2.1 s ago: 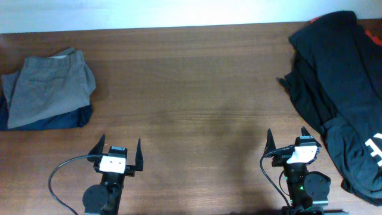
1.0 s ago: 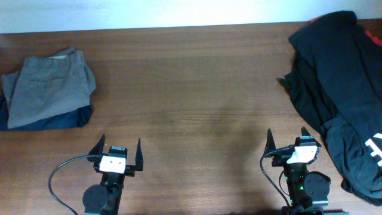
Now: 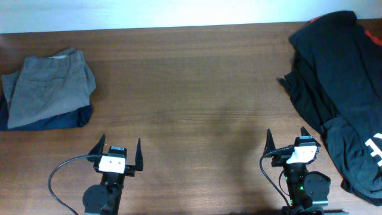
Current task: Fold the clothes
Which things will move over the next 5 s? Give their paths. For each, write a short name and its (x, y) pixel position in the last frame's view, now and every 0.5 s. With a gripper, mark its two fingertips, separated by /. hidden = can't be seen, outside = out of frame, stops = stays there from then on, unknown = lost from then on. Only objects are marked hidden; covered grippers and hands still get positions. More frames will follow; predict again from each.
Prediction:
dark Nike T-shirt: (345, 96) (345, 96) (345, 96) (345, 96) (345, 96) (344, 93) (333, 86) (312, 85) (299, 90) stops
robot's left gripper: (105, 136)/(137, 139) (102, 133)/(135, 136) (103, 106)/(136, 109) (108, 107)/(141, 111) (109, 107)/(140, 111) (109, 106)/(141, 110) (109, 104)/(141, 108) (109, 104)/(141, 107) (144, 104)/(170, 111) (197, 123)/(218, 128) (222, 125)/(223, 125)
robot's right gripper: (270, 130)/(302, 128) (272, 126)/(304, 124) (269, 102)/(300, 101) (319, 128)/(346, 147) (325, 142)/(335, 150) (333, 138)/(333, 138) (272, 103)/(272, 104) (199, 104)/(212, 99) (278, 81)/(315, 86) (301, 91)/(338, 102) (300, 94)/(338, 105)

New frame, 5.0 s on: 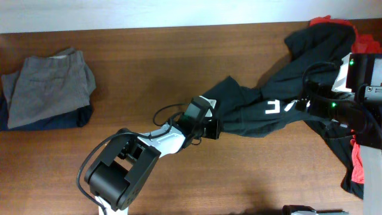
dark Nike T-shirt: (297, 90) (276, 84) (222, 97) (222, 97) (222, 97) (199, 104) (194, 105) stops
robot's left gripper: (222, 125)/(223, 125) (173, 90)/(173, 90) (116, 100)/(142, 93) (185, 126)/(209, 124) (219, 138)/(219, 138) (109, 130)/(113, 127) (123, 157)/(143, 144) (144, 158)/(158, 148) (152, 149)/(152, 149) (133, 154)/(148, 144) (146, 147)/(153, 141)
robot's right gripper: (300, 94)/(338, 105) (301, 95)/(339, 105) (301, 95)/(339, 106) (302, 96)/(339, 107) (301, 96)/(339, 107) (294, 98)/(329, 108) stops

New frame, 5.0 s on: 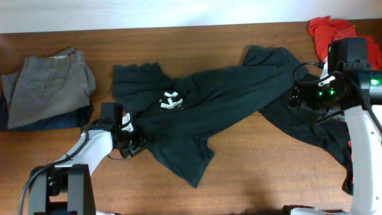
dark Nike T-shirt: (194, 105) (194, 105) (194, 105) (187, 103) (172, 109) (167, 112) stops
crumpled black garment: (321, 124) (321, 124) (321, 124) (321, 124) (321, 124) (321, 124) (323, 123) (328, 121) (331, 121) (334, 121) (335, 121)
robot's left gripper: (146, 147)/(153, 141) (149, 156)/(161, 145) (156, 154)/(164, 147) (144, 156)/(144, 156) (88, 147)/(88, 147) stops
robot's right gripper: (293, 99)/(328, 109) (293, 99)/(328, 109) (293, 99)/(328, 109) (293, 100)/(328, 109) (302, 101)/(303, 101) (281, 101)/(281, 101) (275, 96)/(275, 96) (327, 94)/(331, 96) (313, 66)/(329, 72) (269, 108)/(285, 112) (263, 109)/(270, 111)

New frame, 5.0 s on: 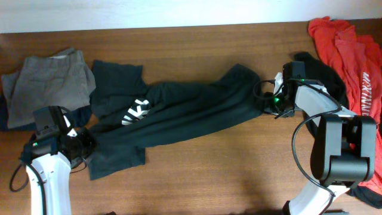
dark Nike T-shirt: (167, 112) (167, 112) (191, 91) (196, 88) (202, 85) (206, 15) (206, 72) (211, 84) (206, 99) (204, 96) (201, 93)
robot's left gripper: (90, 148)/(90, 148) (90, 140)/(90, 140) (47, 81)/(47, 81) (33, 72)/(33, 72) (91, 12)/(91, 12) (66, 1)/(66, 1) (127, 97)/(127, 97) (125, 134)/(125, 134) (111, 154)/(111, 154) (100, 152)/(100, 152) (103, 108)/(103, 108)
robot's right gripper: (263, 109)/(270, 111) (274, 101)/(274, 101) (347, 62)/(348, 62) (377, 60)/(377, 60) (311, 27)/(311, 27) (373, 21)/(374, 21) (315, 87)/(315, 87) (304, 129)/(304, 129) (312, 148)/(312, 148) (317, 150)/(317, 150) (310, 130)/(310, 130)

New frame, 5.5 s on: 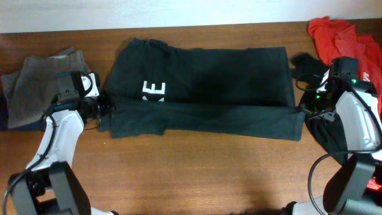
robot's left gripper: (112, 101)/(112, 101) (113, 102)/(113, 102) (112, 98)/(112, 98) (112, 99)/(112, 99) (107, 106)/(119, 101) (107, 119)/(119, 113) (108, 121)/(117, 117) (114, 124)/(117, 123) (115, 123)/(115, 123) (109, 129)/(112, 128) (109, 134)/(116, 131)
robot's right gripper: (306, 109)/(307, 109) (291, 102)/(291, 102) (295, 98)/(295, 98) (296, 94)/(297, 94) (292, 94)/(302, 98) (290, 107)/(300, 111) stops

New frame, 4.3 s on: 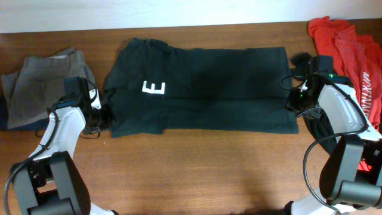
robot's left gripper: (108, 122)/(111, 121) (109, 136)/(117, 133) (113, 131)/(113, 131) (116, 113)/(116, 113) (110, 98)/(110, 98) (107, 105)/(117, 101) (106, 107)/(110, 105) (118, 99)/(118, 99) (114, 109)/(114, 109) (114, 114)/(114, 114) (114, 115)/(114, 115)
robot's right gripper: (290, 107)/(300, 111) (290, 107)/(300, 111) (290, 107)/(300, 111) (290, 107)/(300, 112) (290, 107)/(300, 112) (290, 107)/(301, 112) (290, 108)/(301, 113) (290, 109)/(301, 113) (290, 111)/(300, 115) (286, 115)/(299, 120) (286, 124)/(292, 126)

